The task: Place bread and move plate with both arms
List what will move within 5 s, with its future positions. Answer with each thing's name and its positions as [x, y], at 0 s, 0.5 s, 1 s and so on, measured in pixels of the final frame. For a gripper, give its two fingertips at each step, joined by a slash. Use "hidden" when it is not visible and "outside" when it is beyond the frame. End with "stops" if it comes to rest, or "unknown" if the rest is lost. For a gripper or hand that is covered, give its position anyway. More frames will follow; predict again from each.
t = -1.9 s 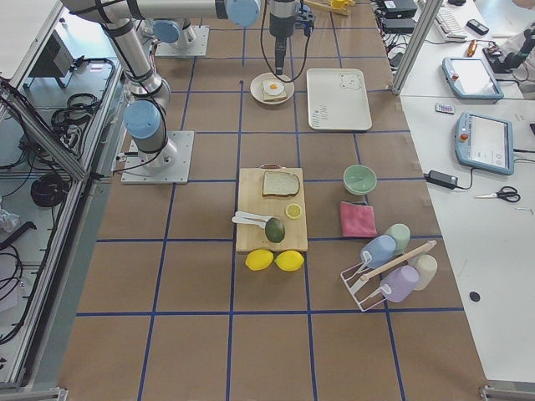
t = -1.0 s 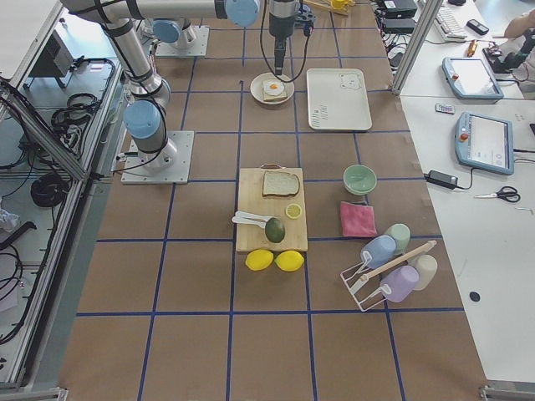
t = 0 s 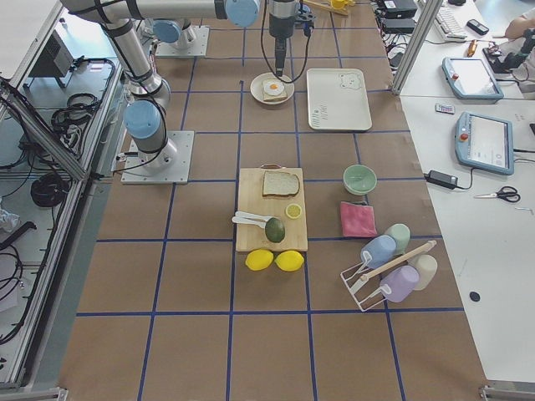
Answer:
robot's right gripper: [280, 61]/[279, 76] [280, 61]/[279, 76] [280, 60]/[279, 75] [280, 59]/[279, 74] [280, 61]/[279, 76] [281, 63]/[281, 79] [285, 82]/[284, 98] [294, 118]/[291, 135] [294, 142]/[290, 156] [290, 157]/[288, 167] [289, 167]/[287, 176]

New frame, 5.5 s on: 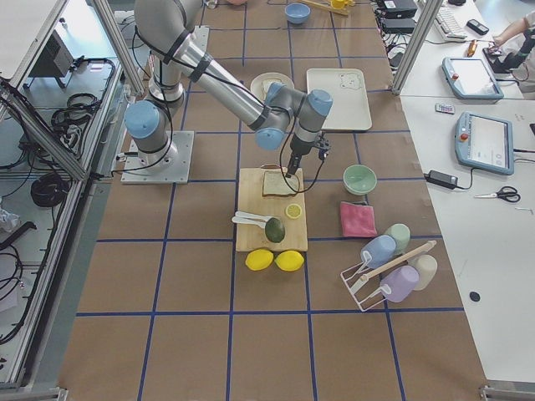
plain bread slice: [281, 184] [281, 184] [281, 184] [281, 183] [279, 178] [278, 174] [276, 162] [272, 127] [267, 91] [265, 80] [267, 83]
robot's right gripper: [289, 169]/[287, 177] [288, 171]/[287, 179] [287, 174]/[286, 180] [287, 174]/[285, 181] [285, 177]/[285, 179] [282, 175]/[282, 175] [283, 148]/[283, 149] [284, 106]/[284, 106] [274, 77]/[274, 77] [270, 68]/[269, 69] [273, 71]/[273, 71]

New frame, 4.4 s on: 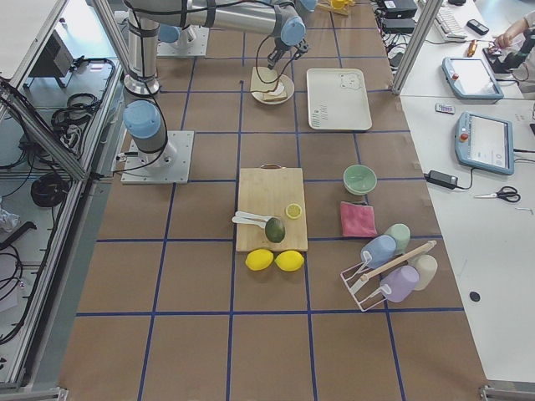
plain bread slice: [264, 79] [267, 82] [269, 85] stops
robot's left gripper: outside outside outside outside outside outside/[278, 5] [280, 21]/[280, 32] [275, 46]/[276, 57] [269, 61]/[272, 73] [268, 67]/[270, 76] [269, 73]/[270, 75]
robot's right gripper: [269, 68]/[269, 69] [272, 70]/[272, 71] [275, 73]/[274, 73] [281, 69]/[277, 73] [290, 61]/[286, 70] [289, 50]/[289, 66] [283, 51]/[286, 66] [285, 51]/[289, 66] [288, 54]/[291, 70] [287, 51]/[290, 66] [286, 50]/[289, 66]

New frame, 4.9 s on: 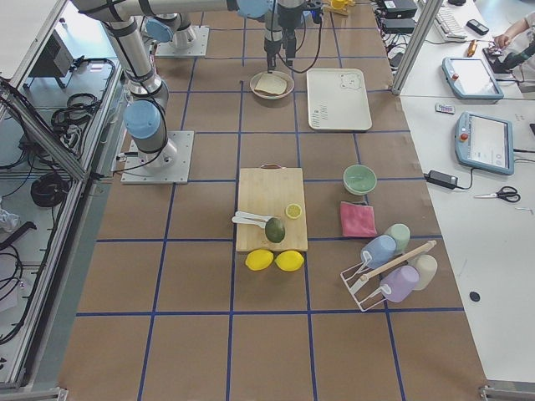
plain bread slice: [271, 84] [275, 86] [280, 87] [294, 85] [311, 82] [326, 82] [336, 88] stops
round cream plate: [272, 84] [276, 85] [281, 86] [295, 83] [311, 80] [326, 80] [336, 86] [336, 88] stops
bread slice with fried egg: [273, 86] [277, 88] [281, 89] [295, 87] [311, 83] [326, 84] [336, 90] stops
robot's left gripper: [269, 73]/[270, 75] [271, 72]/[271, 73] [277, 71]/[277, 71] [281, 69]/[282, 69] [298, 64]/[298, 64] [322, 66]/[323, 66] [329, 74]/[329, 74] [328, 69]/[331, 71] [313, 39]/[318, 43] outside/[292, 7] outside

